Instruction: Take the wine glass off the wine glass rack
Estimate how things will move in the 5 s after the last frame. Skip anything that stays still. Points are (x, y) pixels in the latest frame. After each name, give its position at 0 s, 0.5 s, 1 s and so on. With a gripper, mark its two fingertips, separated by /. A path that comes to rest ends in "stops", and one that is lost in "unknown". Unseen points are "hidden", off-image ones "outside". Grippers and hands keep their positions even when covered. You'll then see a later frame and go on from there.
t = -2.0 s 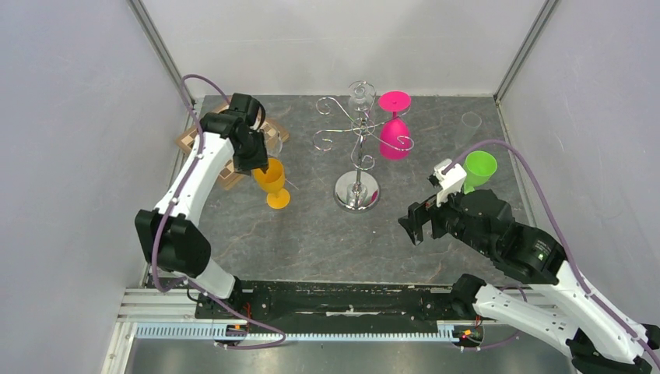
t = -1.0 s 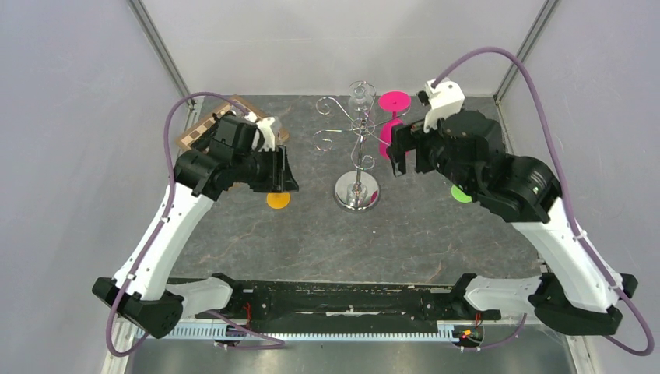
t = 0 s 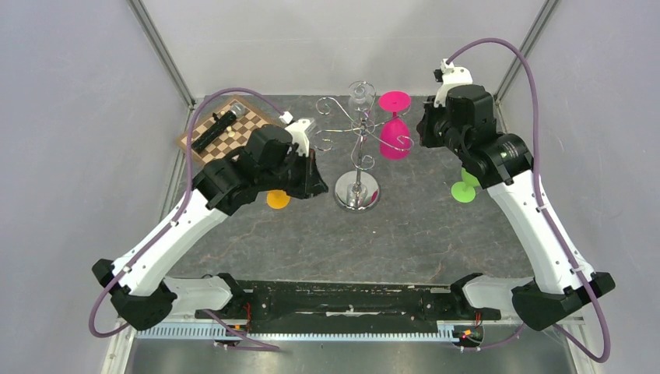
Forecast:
pink wine glass: (395, 129) (395, 129) (394, 130) (394, 131) (396, 135) (399, 142) (397, 153) (389, 169) stops
clear wine glass: (361, 101) (361, 101) (361, 101) (362, 101) (367, 102) (374, 105) (383, 110) hidden hidden hidden hidden
robot's left gripper: (326, 189)/(326, 189) (337, 171)/(337, 171) (333, 168)/(333, 168) (327, 164)/(327, 164) (323, 159)/(323, 159) (317, 147)/(317, 147) (318, 141)/(318, 141) (317, 134)/(317, 134) (315, 132)/(315, 132) (310, 134)/(310, 134) (283, 138)/(300, 138)
robot's right gripper: (420, 126)/(420, 126) (417, 126)/(417, 126) (406, 130)/(407, 130) (400, 130)/(400, 130) (394, 134)/(394, 134) (375, 147)/(375, 147) (366, 150)/(367, 150) (350, 155)/(350, 155) (351, 154)/(352, 153) (352, 136)/(366, 131) (380, 132)/(409, 123)

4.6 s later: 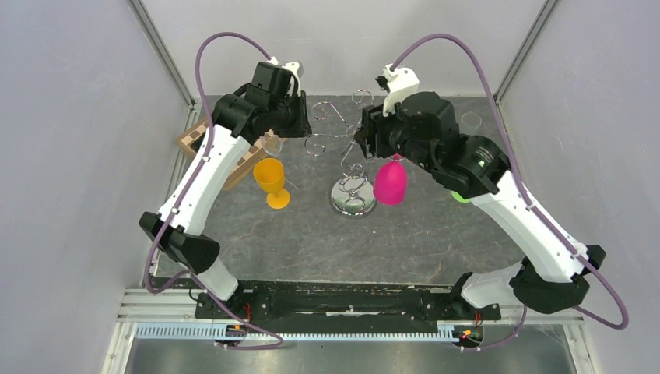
pink wine glass: (393, 173) (392, 173) (390, 172) (392, 172) (392, 173) (394, 168) (394, 163) (397, 157) (401, 156) (397, 161) (391, 162)
robot's left gripper: (305, 132)/(309, 132) (276, 145)/(296, 145) (268, 180)/(288, 181) (271, 194)/(289, 197) (270, 201)/(288, 204) (270, 204)/(288, 207) (268, 205)/(286, 208) (266, 209)/(284, 212) stops
robot's right gripper: (357, 134)/(376, 127) (385, 134)/(417, 125) (407, 125)/(438, 124) (408, 136)/(429, 142) (403, 140)/(415, 146) (407, 140)/(412, 144) (408, 142)/(409, 143) (409, 141)/(409, 141) (411, 142)/(411, 142) (411, 150)/(411, 150) (407, 148)/(407, 148)

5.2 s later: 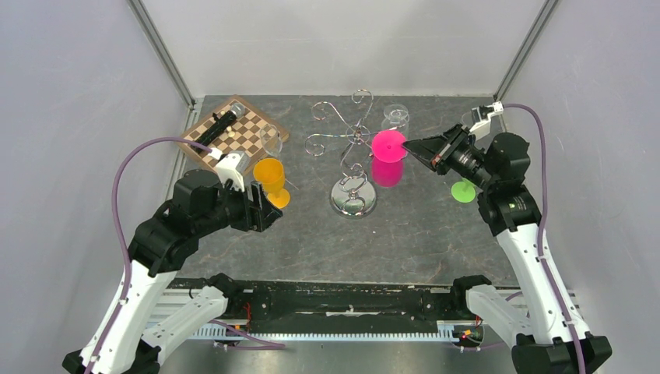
pink wine glass: (388, 160) (387, 157) (389, 153) (397, 155) (405, 160) (409, 168) (402, 185) (388, 204) (367, 219) (346, 227) (326, 229)
robot's left gripper: (263, 209)/(280, 212) (262, 209)/(280, 212) (262, 210)/(280, 213) (261, 212)/(279, 215) (261, 214)/(279, 218) (263, 215)/(280, 219) (265, 217)/(284, 220) (272, 220)/(289, 222) (284, 226)/(299, 225) (292, 233)/(304, 227) (296, 239)/(306, 230)
robot's right gripper: (405, 144)/(405, 144) (405, 136)/(405, 136) (409, 131)/(409, 131) (422, 130)/(422, 130) (429, 142)/(429, 142) (434, 155)/(434, 155) (421, 177)/(421, 177) (405, 197)/(405, 197) (386, 213)/(386, 213) (355, 235)/(355, 235) (332, 245)/(332, 245)

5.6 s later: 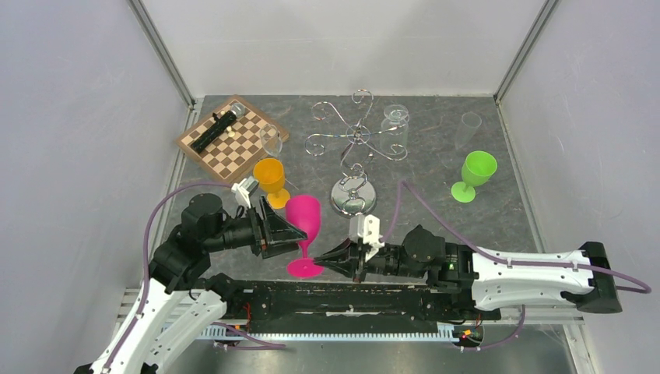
pink wine glass: (303, 230) (292, 225) (291, 218) (291, 225) (294, 237) (292, 252) (289, 268) (287, 272) (285, 273) (289, 274) (308, 267)
robot's left gripper: (299, 244)/(306, 234) (300, 246)/(305, 239) (302, 246)/(302, 246) (299, 250)/(299, 250) (297, 266)/(297, 266) (290, 285)/(290, 285) (284, 299)/(284, 299) (281, 302)/(281, 302) (281, 300)/(281, 300) (279, 293)/(282, 303) (277, 279)/(285, 292)
robot's right gripper: (314, 259)/(314, 259) (298, 264)/(298, 264) (294, 258)/(294, 258) (292, 271)/(296, 250) (317, 260)/(326, 236) (330, 223)/(339, 204) (326, 249)/(325, 229) (317, 262)/(313, 246) (311, 266)/(309, 262) (310, 270)/(310, 269) (325, 270)/(325, 270)

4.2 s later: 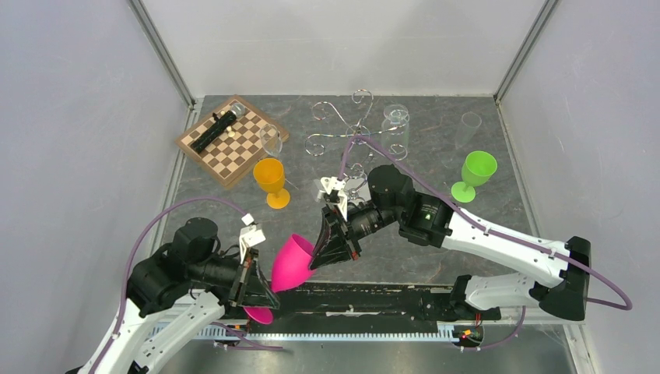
pink wine glass: (285, 274) (292, 274) (319, 263) (365, 239) (412, 215) (444, 205) (463, 208) (470, 210) stops
robot's left gripper: (280, 302)/(280, 302) (278, 288)/(283, 302) (278, 275)/(286, 288) (283, 261)/(293, 273) (288, 252)/(298, 264) (292, 250)/(302, 262) stops
robot's right gripper: (309, 266)/(309, 265) (314, 270)/(314, 270) (336, 266)/(336, 266) (379, 239)/(379, 239) (413, 216)/(413, 216) (437, 197)/(437, 197) (452, 201)/(453, 201) (462, 202)/(462, 202) (462, 201)/(464, 201) (464, 187)/(478, 188) (464, 152)/(481, 154)

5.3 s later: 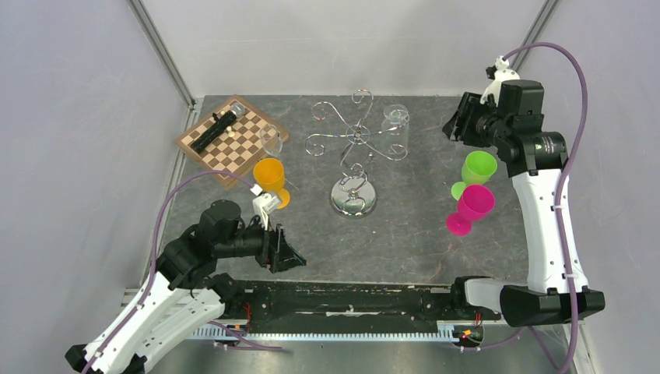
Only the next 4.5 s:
clear wine glass: (395, 126) (395, 126) (395, 126) (395, 126) (396, 126) (395, 125) (399, 124) (403, 126) (405, 130) (406, 133)
robot's right gripper: (446, 128)/(462, 131) (420, 99)/(434, 104) (406, 95)/(417, 101) (399, 99)/(406, 104) (393, 99)/(398, 102) (393, 103)/(396, 105) (395, 105)/(396, 105) (397, 105)/(397, 105) (409, 108)/(409, 108) (409, 110)/(409, 111)

